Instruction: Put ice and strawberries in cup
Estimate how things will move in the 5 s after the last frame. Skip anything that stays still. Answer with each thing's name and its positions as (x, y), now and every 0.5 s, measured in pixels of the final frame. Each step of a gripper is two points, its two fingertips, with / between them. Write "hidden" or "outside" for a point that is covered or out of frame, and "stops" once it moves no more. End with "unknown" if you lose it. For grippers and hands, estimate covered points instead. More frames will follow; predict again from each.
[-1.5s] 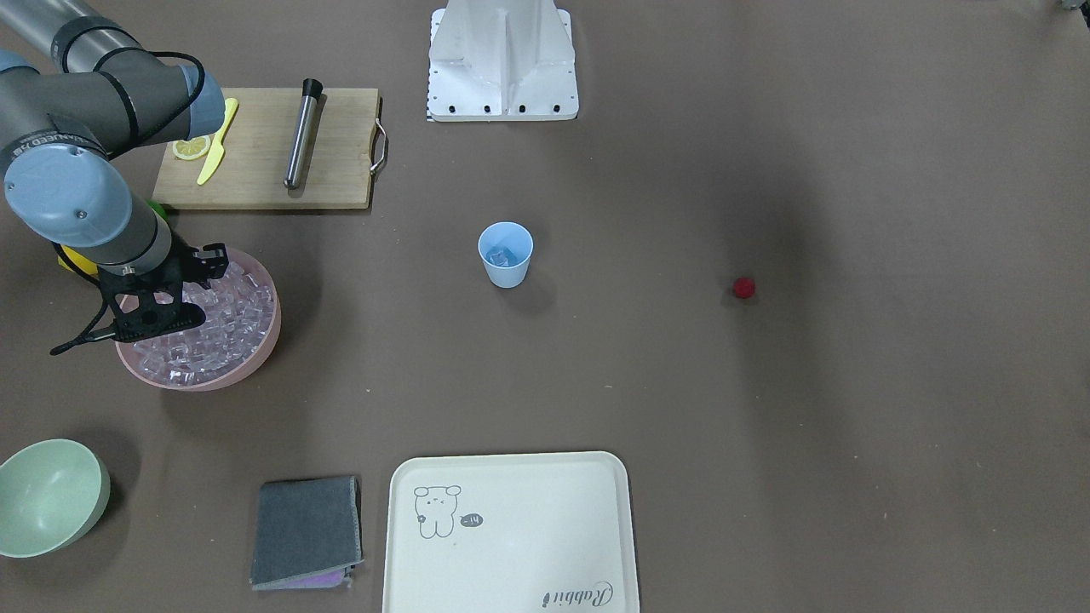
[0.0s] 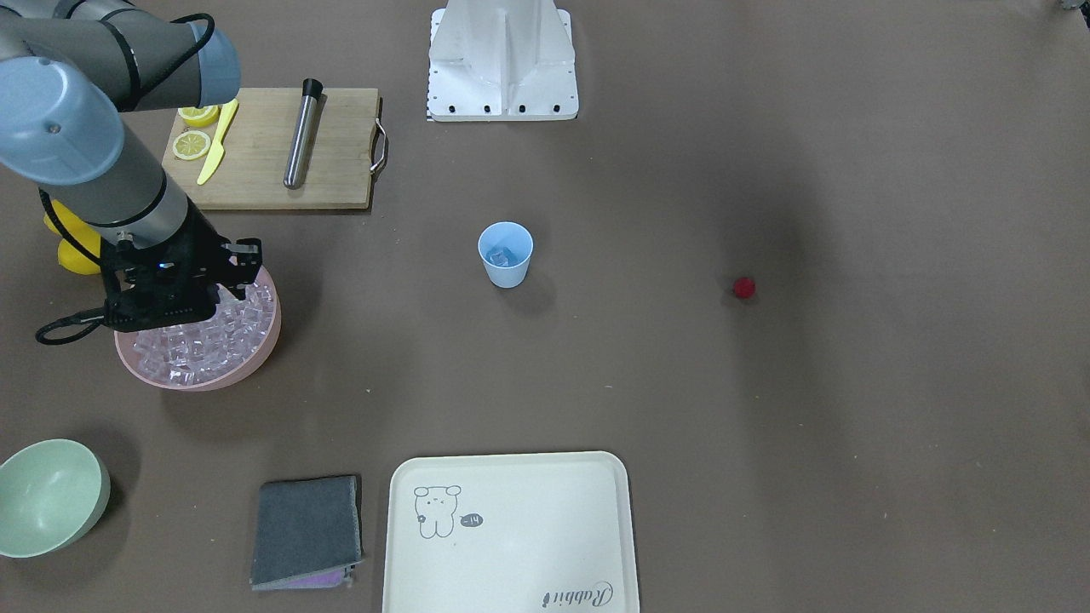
clear ice cube: (233, 295) (322, 269) (410, 243) (478, 226) (486, 228) (493, 232) (496, 239) (499, 246) stops
robot's left gripper: outside outside outside outside outside outside outside outside/(1050, 326) (987, 363)/(919, 338) (908, 347)/(842, 323) (846, 324)/(782, 304)
robot's right gripper: (241, 294)/(221, 297) (367, 271)/(349, 273) (453, 243)/(436, 245) (491, 224)/(475, 227) (499, 229)/(482, 231) (503, 231)/(486, 233) (520, 224)/(461, 231) (460, 249)/(396, 255) (352, 279)/(285, 287) (270, 301)/(200, 309) (260, 303)/(191, 312)

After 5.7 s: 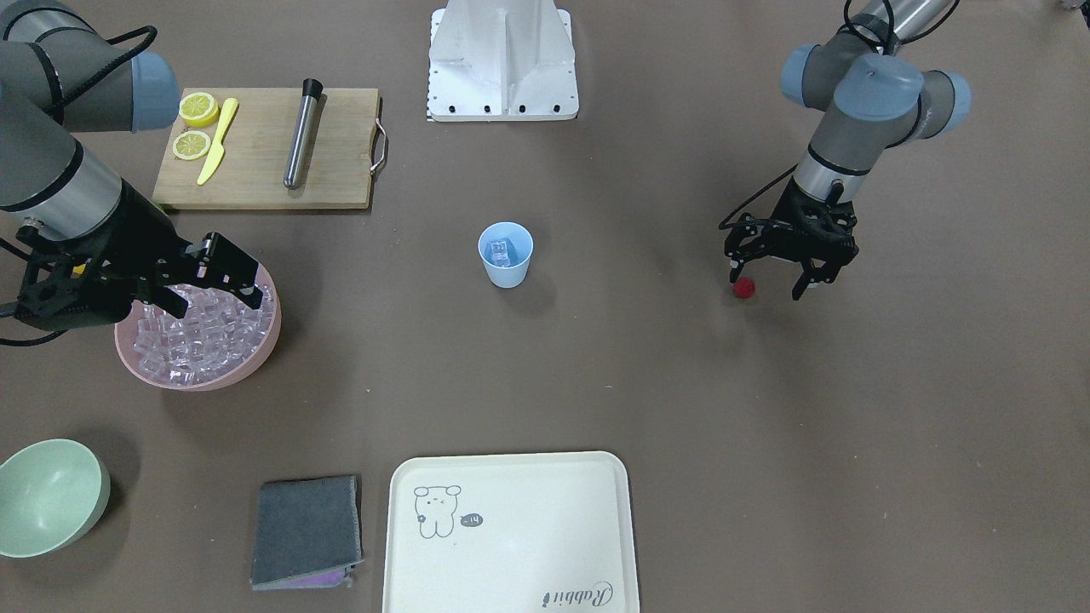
red strawberry: (744, 288) (744, 288) (744, 288) (743, 287) (724, 281) (682, 269) (640, 257) (589, 242) (535, 227) (509, 226) (511, 239)
robot's left gripper: (789, 303)/(731, 286) (777, 302)/(721, 286) (768, 300)/(716, 283) (750, 298)/(726, 290) (752, 297)/(733, 291) (739, 285)/(719, 277) (661, 273)/(640, 265) (550, 231)/(530, 223) (514, 227)/(494, 219) (516, 238)/(496, 231) (518, 239)/(485, 229)

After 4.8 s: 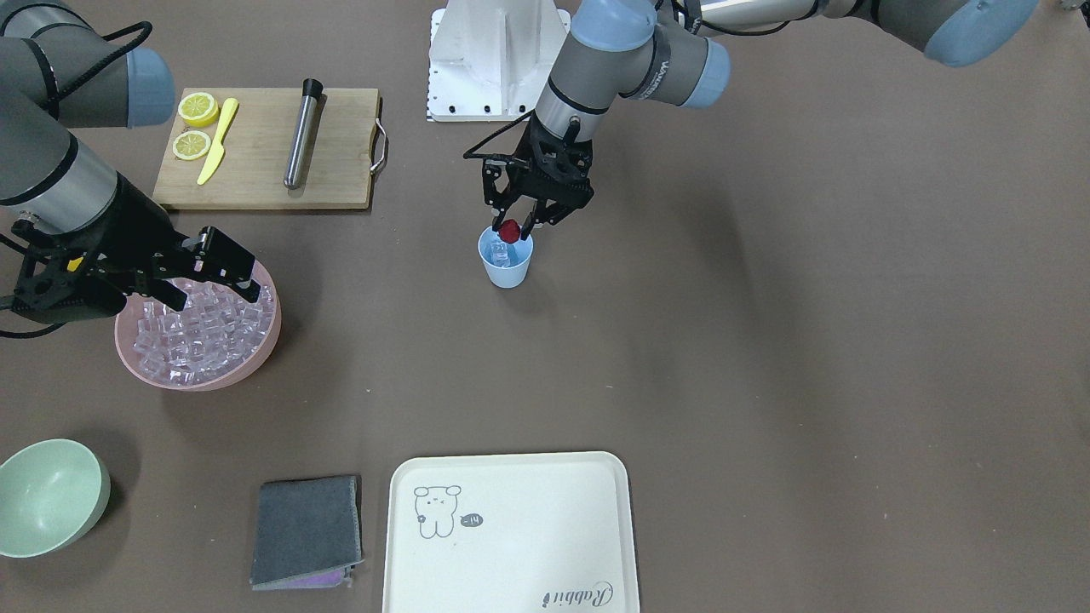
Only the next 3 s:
red strawberry: (509, 232) (512, 249) (514, 261) stops
robot's left gripper: (515, 238)/(494, 231) (527, 240)/(469, 222) (616, 306)/(551, 284) (846, 371)/(773, 344) (1038, 383)/(957, 369) outside outside
robot's right gripper: (254, 297)/(186, 304) (254, 296)/(186, 304) (255, 297)/(187, 304) (232, 298)/(163, 309) (39, 324)/outside outside outside

